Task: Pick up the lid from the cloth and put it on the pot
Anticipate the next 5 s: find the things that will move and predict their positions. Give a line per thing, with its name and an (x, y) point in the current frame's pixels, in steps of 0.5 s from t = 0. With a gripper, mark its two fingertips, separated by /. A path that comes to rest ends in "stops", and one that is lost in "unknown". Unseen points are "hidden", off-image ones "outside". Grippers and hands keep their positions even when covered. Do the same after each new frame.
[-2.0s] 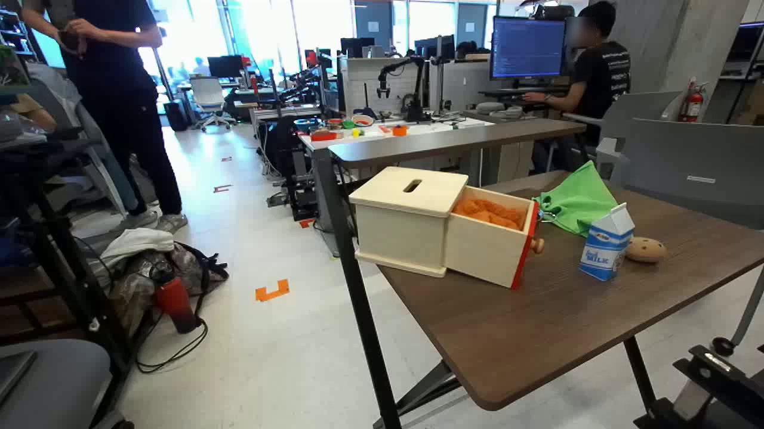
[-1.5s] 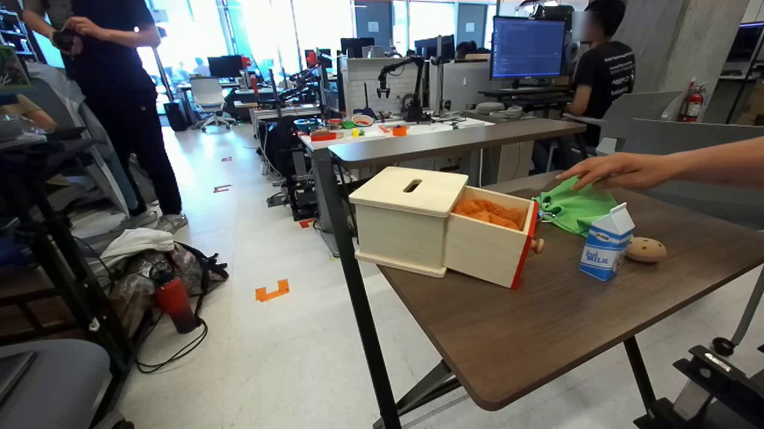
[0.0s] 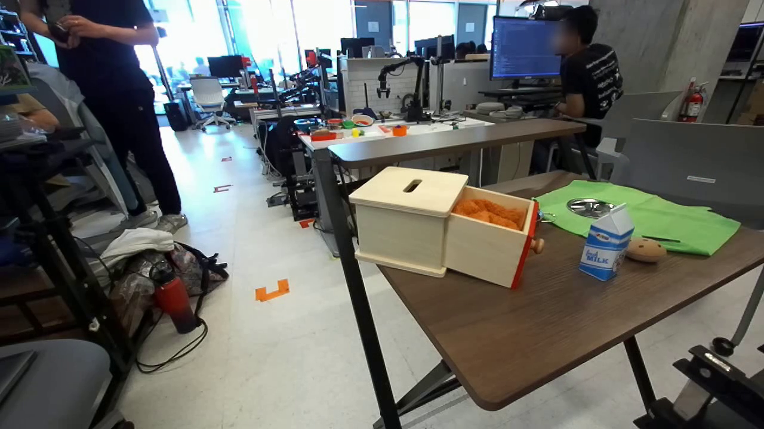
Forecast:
gripper: outside outside outside outside outside/(710, 131) outside/(684, 139) (680, 112)/(611, 106) (650, 105)/(595, 91) (649, 105)/(595, 91) (656, 115)/(599, 102) (642, 146)/(591, 135)

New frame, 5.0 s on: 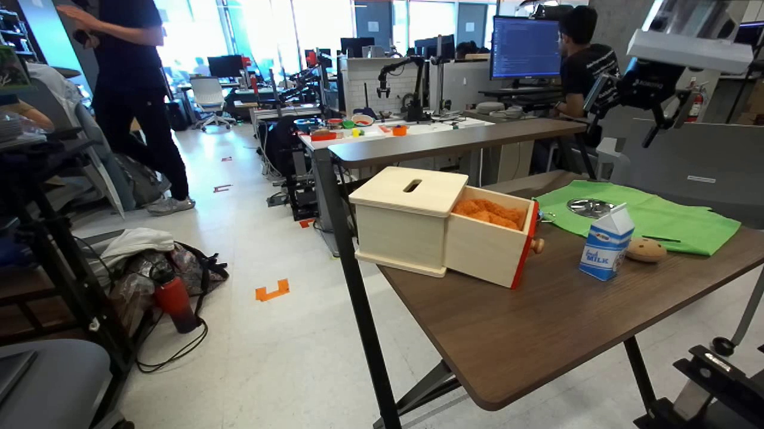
silver metal lid: (591, 207) (591, 207) (591, 207) (591, 207) (591, 207) (591, 207) (591, 207) (592, 207) (582, 195) (560, 173) (541, 182)
gripper: (642, 146)/(591, 135) (636, 179)/(587, 170) (640, 179)/(591, 169) (646, 193)/(595, 186) (631, 206)/(582, 200) (624, 205)/(577, 199) (608, 208)/(588, 205) (601, 207)/(591, 206) (588, 194)/(578, 193) (564, 166)/(554, 165) (545, 182)/(535, 180)

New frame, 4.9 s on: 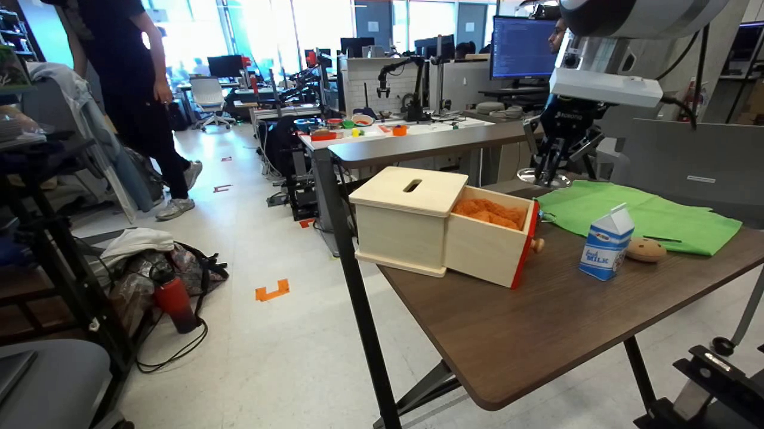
silver metal lid: (543, 178) (534, 194) (529, 201) (525, 206) (521, 208) (517, 207) (513, 207) stops
gripper: (549, 177)/(539, 175) (538, 194)/(528, 193) (534, 200)/(523, 199) (530, 206)/(519, 205) (523, 203)/(513, 202) (517, 205)/(507, 204) stops

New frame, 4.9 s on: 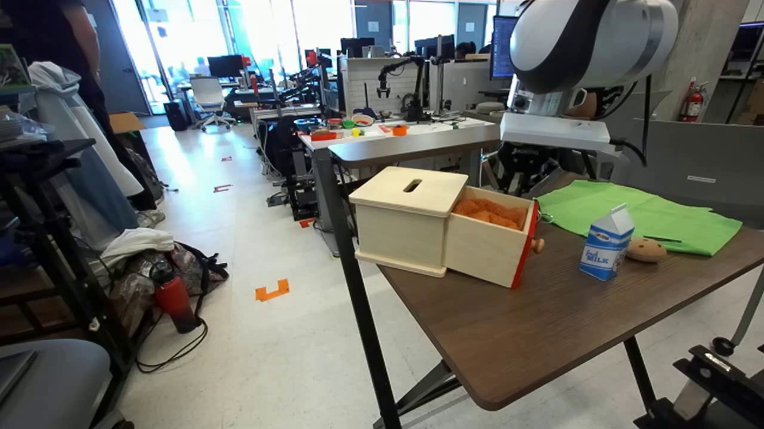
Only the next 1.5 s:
silver metal lid: (510, 207) (516, 210) (522, 212) (526, 213)
small steel pot: (511, 219) (517, 221) (523, 224) (526, 225)
gripper: (512, 207)/(502, 206) (519, 211)/(500, 209) (541, 216)/(495, 212) (566, 185)/(514, 181)

